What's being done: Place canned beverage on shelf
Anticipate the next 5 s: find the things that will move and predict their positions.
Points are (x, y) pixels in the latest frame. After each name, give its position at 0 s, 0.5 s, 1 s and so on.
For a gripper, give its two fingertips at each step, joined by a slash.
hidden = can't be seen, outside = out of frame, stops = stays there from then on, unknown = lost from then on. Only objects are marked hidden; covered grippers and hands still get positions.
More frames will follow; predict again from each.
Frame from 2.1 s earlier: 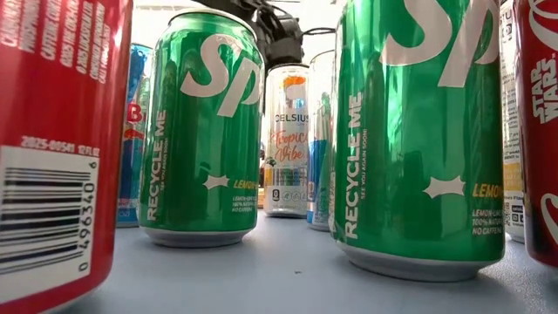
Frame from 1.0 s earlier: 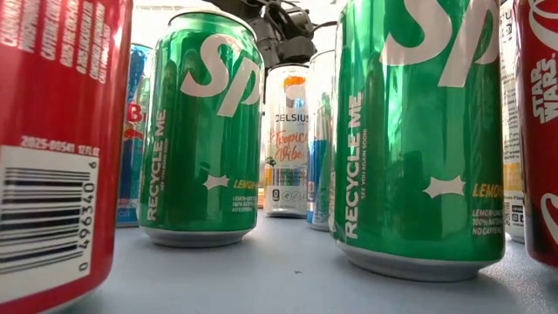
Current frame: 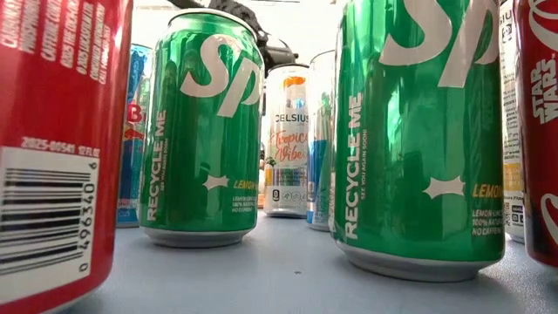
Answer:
robot's left gripper: (233, 161)/(232, 159) (219, 173)/(220, 172) (195, 190)/(193, 191) (213, 149)/(204, 153) (237, 98)/(221, 109) (272, 78)/(256, 92) (321, 44)/(309, 64) (340, 38)/(327, 60) (343, 37)/(330, 59) (349, 32)/(336, 55) (349, 28)/(337, 52)
robot's right gripper: (365, 42)/(366, 52) (367, 44)/(368, 53) (368, 45)/(368, 54) (366, 43)/(367, 53) (366, 43)/(367, 53) (377, 19)/(379, 30) (375, 13)/(376, 30) (358, 39)/(362, 59) (358, 31)/(359, 57) (356, 29)/(357, 57) (347, 38)/(350, 62)

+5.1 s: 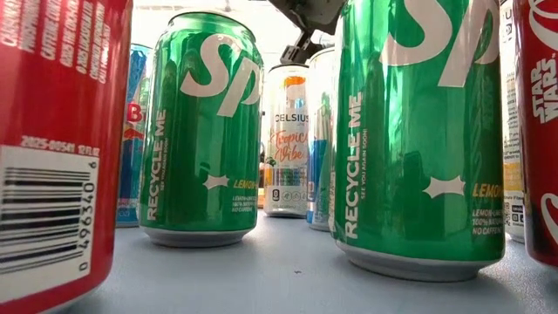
robot's left gripper: (349, 28)/(336, 53) (341, 22)/(331, 50) (316, 9)/(318, 26) (297, 2)/outside (298, 9)/(292, 3) outside outside outside outside outside outside/(297, 2)
robot's right gripper: (347, 41)/(350, 60) (343, 42)/(345, 58) (337, 28)/(338, 42) (336, 7)/(333, 23) outside/(329, 13) outside/(330, 7) outside/(328, 17) outside/(319, 21) outside/(319, 16) outside/(321, 20) outside/(327, 25)

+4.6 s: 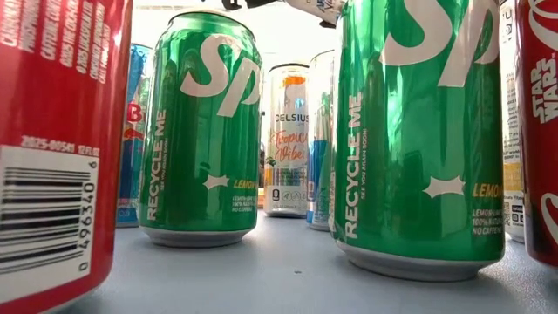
robot's left gripper: outside (309, 10)/(296, 13) (282, 61)/(266, 69) (255, 110)/(233, 113) (264, 117)/(241, 120) (273, 108)/(249, 112) (258, 52)/(245, 51) (232, 4)/outside outside stops
robot's right gripper: outside/(320, 21) outside/(336, 22) outside/(365, 27) (352, 13)/(352, 40) (352, 12)/(352, 39) (351, 15)/(351, 41) (307, 42)/(309, 57) (258, 77)/(262, 86) (256, 105)/(262, 109) (256, 123)/(261, 126) (260, 123)/(262, 125)

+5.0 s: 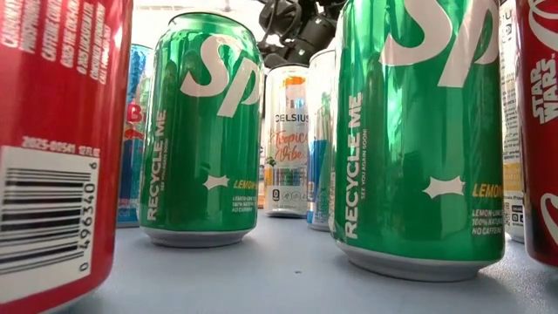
robot's left gripper: outside outside outside outside (218, 0)/outside outside outside outside outside outside outside
robot's right gripper: (260, 123)/(262, 125) (306, 89)/(302, 91) (341, 99)/(336, 99) (346, 116)/(340, 117) (346, 125)/(340, 125) (351, 133)/(344, 133) (357, 139)/(345, 137) (354, 84)/(347, 86) outside/(427, 24) outside/(442, 7) outside/(452, 27)

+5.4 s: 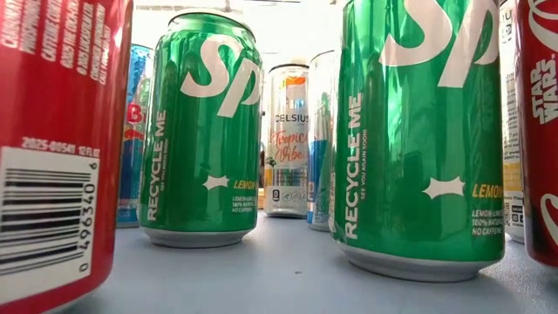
white and yellow slim can: (534, 120) (534, 120) (526, 114) (517, 106) (511, 101) hidden hidden hidden hidden hidden hidden
robot's right gripper: outside/(469, 10) (545, 9)/(473, 42) outside/(484, 64) (521, 43)/(484, 58) (420, 7)/(406, 20) (357, 37)/(352, 41) (304, 86)/(299, 85) (309, 111)/(305, 110) (301, 114)/(297, 113) (305, 125)/(299, 124) (302, 132)/(297, 132)

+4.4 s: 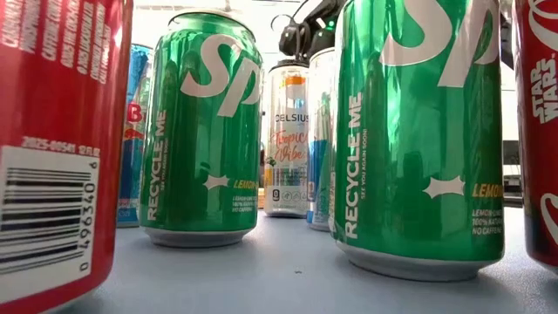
robot's right gripper: (301, 124)/(296, 122) (302, 130)/(297, 130) (303, 132)/(299, 131) (303, 140)/(300, 139) (306, 146)/(302, 144) (308, 144)/(305, 143) (313, 144)/(312, 144) (314, 145)/(314, 143) (311, 144)/(312, 143) (309, 135)/(310, 135) (328, 64)/(329, 71)

